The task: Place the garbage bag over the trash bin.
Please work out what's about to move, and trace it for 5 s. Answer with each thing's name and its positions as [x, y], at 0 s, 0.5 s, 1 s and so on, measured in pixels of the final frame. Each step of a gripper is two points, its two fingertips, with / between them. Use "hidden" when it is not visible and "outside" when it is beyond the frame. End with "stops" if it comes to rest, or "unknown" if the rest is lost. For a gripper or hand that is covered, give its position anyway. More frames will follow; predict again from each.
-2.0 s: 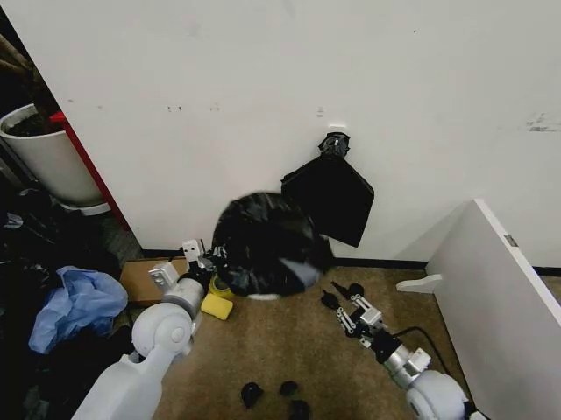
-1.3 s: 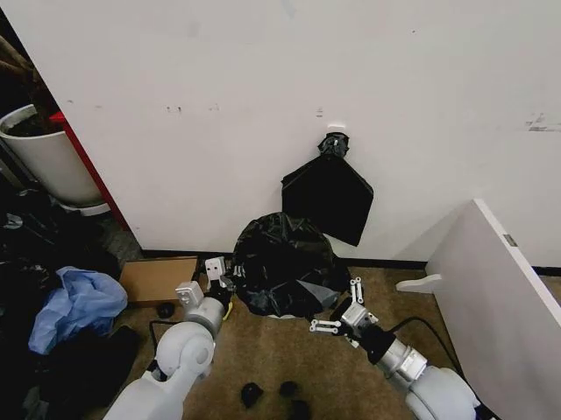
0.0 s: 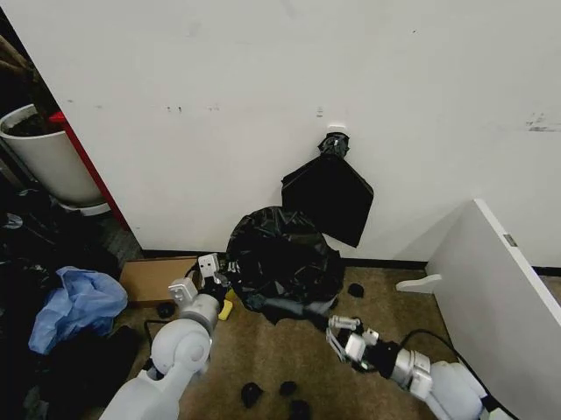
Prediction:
black garbage bag: [284, 264] [276, 261] [279, 269] [292, 275] [312, 285] [331, 299] [340, 305] [345, 305] [336, 300] [331, 297] [329, 296]
white trash bin: [281, 263] [276, 262] [279, 270] [292, 276] [311, 285] [329, 298] [338, 303] [342, 303] [336, 296] [332, 293] [329, 292]
robot's left gripper: [237, 254]/[238, 254] [235, 257]/[235, 257] [235, 262]/[235, 262] [248, 266]/[248, 266] [276, 268]/[276, 268] [293, 283]/[293, 283] [293, 285]/[293, 285] [300, 282]/[300, 282] [296, 275]/[296, 275] [291, 268]/[291, 268] [289, 269]/[290, 269]
robot's right gripper: [307, 319]/[307, 319] [344, 319]/[344, 319] [357, 307]/[352, 316] [336, 266]/[319, 275] [313, 285]/[313, 285] [348, 277]/[348, 277] [337, 281]/[337, 281] [339, 274]/[339, 274] [349, 267]/[349, 267] [359, 264]/[359, 264] [322, 278]/[322, 278]

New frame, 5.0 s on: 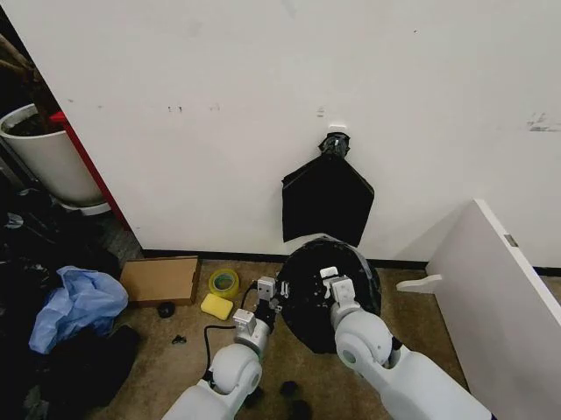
black garbage bag: [329, 296] [330, 289] [330, 286] [331, 281] [330, 277] [320, 271] [310, 276] [309, 293] [310, 298] [308, 294] [307, 291]
white trash bin: [329, 292] [330, 285] [330, 283] [331, 278] [330, 274] [320, 269] [310, 269] [311, 276] [313, 276] [311, 273] [310, 271]
robot's left gripper: [289, 269]/[290, 269] [290, 262]/[290, 262] [289, 260]/[289, 260] [289, 255]/[289, 255] [290, 254]/[290, 254] [280, 249]/[280, 250] [270, 253]/[270, 253] [277, 260]/[277, 261] [277, 259]/[277, 259] [274, 257]/[274, 258] [273, 254]/[274, 254]
robot's right gripper: [322, 278]/[322, 278] [331, 292]/[331, 292] [338, 273]/[338, 273] [326, 292]/[326, 292] [340, 270]/[339, 270] [304, 254]/[299, 257] [333, 230]/[305, 244] [352, 245]/[317, 256] [350, 244]/[328, 251] [349, 242]/[327, 249] [340, 249]/[327, 253]

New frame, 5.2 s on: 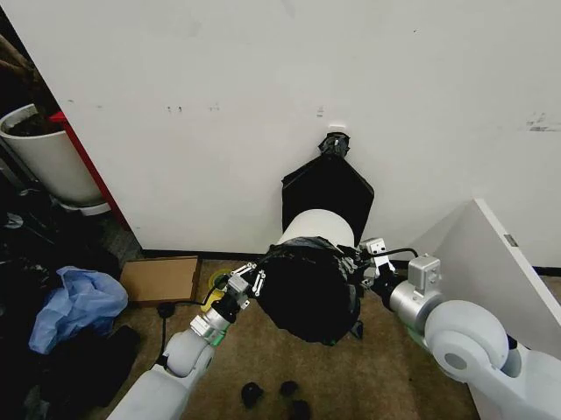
black garbage bag: [308, 290] [308, 286] [295, 268] [287, 256] [287, 254] [288, 254] [287, 253] [283, 250] [280, 254] [282, 262] [284, 263]
white trash bin: [310, 270] [311, 267] [299, 257] [291, 251] [290, 252] [290, 253] [288, 253] [282, 253] [278, 255] [279, 261] [282, 261]
robot's left gripper: [273, 253]/[274, 253] [270, 250]/[270, 250] [253, 240]/[253, 240] [245, 239]/[245, 239] [249, 239]/[249, 239] [248, 238]/[248, 238] [246, 240]/[247, 240] [236, 236]/[237, 236] [229, 237]/[229, 237] [240, 247]/[240, 247] [237, 259]/[237, 259]
robot's right gripper: [337, 249]/[330, 251] [335, 233]/[335, 233] [350, 217]/[343, 221] [371, 245]/[339, 250] [356, 267]/[328, 275] [340, 270]/[334, 272] [337, 268]/[337, 268] [342, 264]/[342, 264] [338, 268]/[338, 268] [378, 258]/[364, 260] [364, 297]/[335, 297]

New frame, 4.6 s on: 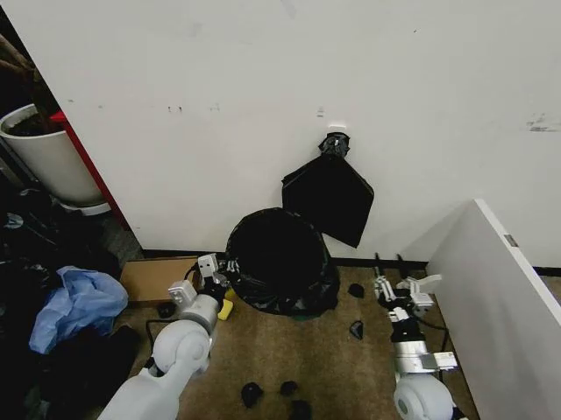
black garbage bag: [282, 263] [285, 262] [288, 262] [284, 261] [283, 260] [282, 259] [285, 271] [288, 283] [291, 295] stops
white trash bin: [280, 262] [283, 261] [286, 261] [283, 258] [281, 257] [280, 257] [282, 272] [285, 286] [288, 301] stops
robot's left gripper: [238, 253]/[238, 253] [241, 262]/[241, 262] [244, 264]/[244, 264] [243, 260]/[243, 260] [245, 262]/[246, 262] [242, 260]/[242, 259] [248, 295]/[248, 295] [248, 317]/[250, 316] [232, 296]/[250, 290] [219, 239]/[255, 243] [209, 257]/[249, 261]
robot's right gripper: [399, 259]/[380, 258] [353, 300]/[321, 307] [334, 302]/[313, 306] [320, 306]/[316, 308] [333, 301]/[332, 301] [357, 306]/[344, 320] [404, 261]/[365, 265] [410, 258]/[368, 261] [407, 257]/[366, 260] [411, 258]/[369, 260] [427, 263]/[384, 261]

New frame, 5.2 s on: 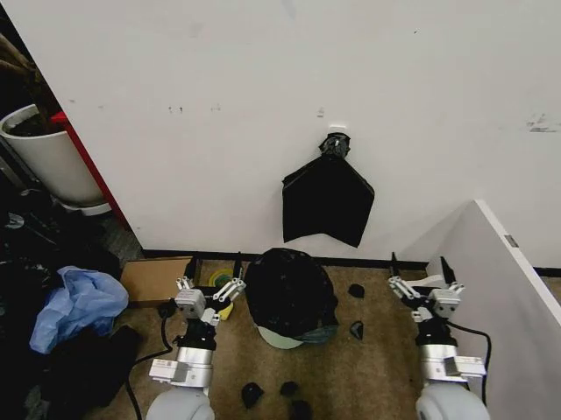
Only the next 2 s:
robot's left gripper: [199, 255]/[239, 256] [197, 250]/[236, 250] [197, 256]/[236, 256] [226, 282]/[256, 283] unknown
robot's right gripper: [436, 258]/[394, 256] [450, 261]/[406, 259] [444, 260]/[400, 258] [425, 260]/[382, 260] unknown

